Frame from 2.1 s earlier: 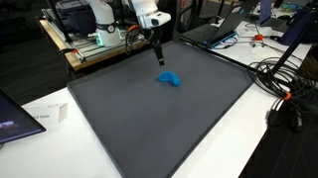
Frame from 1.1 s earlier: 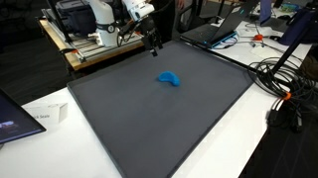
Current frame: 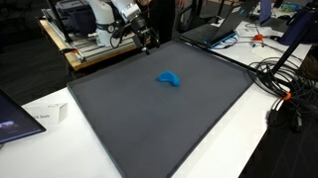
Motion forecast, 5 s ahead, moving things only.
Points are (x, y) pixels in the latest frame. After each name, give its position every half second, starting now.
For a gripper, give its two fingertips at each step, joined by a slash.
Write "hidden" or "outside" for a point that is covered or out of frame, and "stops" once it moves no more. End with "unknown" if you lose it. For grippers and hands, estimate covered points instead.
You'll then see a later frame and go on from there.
gripper: (150, 55)/(158, 48) (147, 56)/(157, 49) (149, 51)/(158, 46) (156, 41)/(164, 39) (172, 46)/(177, 44) (176, 50)/(180, 47) (176, 49)/(181, 47) (176, 47)/(186, 47) (172, 50)/(187, 49) (167, 53)/(183, 55) (168, 56)/(185, 60)

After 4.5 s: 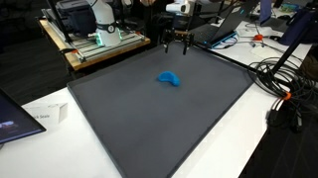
gripper: (167, 53)/(183, 55) (168, 56)/(185, 59) (168, 61)/(185, 66) (168, 61)/(185, 66) (165, 64)/(180, 70) (162, 66)/(176, 73) (158, 69)/(170, 77) (155, 69)/(167, 78) (152, 71)/(164, 80) (151, 73)/(162, 81) (150, 73)/(162, 82)

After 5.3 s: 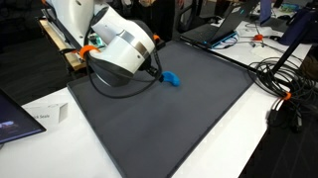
gripper: (150, 73)/(161, 82) (149, 73)/(160, 81) (148, 74)/(158, 82) (145, 75)/(156, 83) (145, 75)/(155, 82) (141, 75)/(152, 81) (137, 68)/(150, 72) (135, 64)/(151, 65) (136, 63)/(152, 61) (139, 58)/(156, 54) (144, 47)/(163, 43)

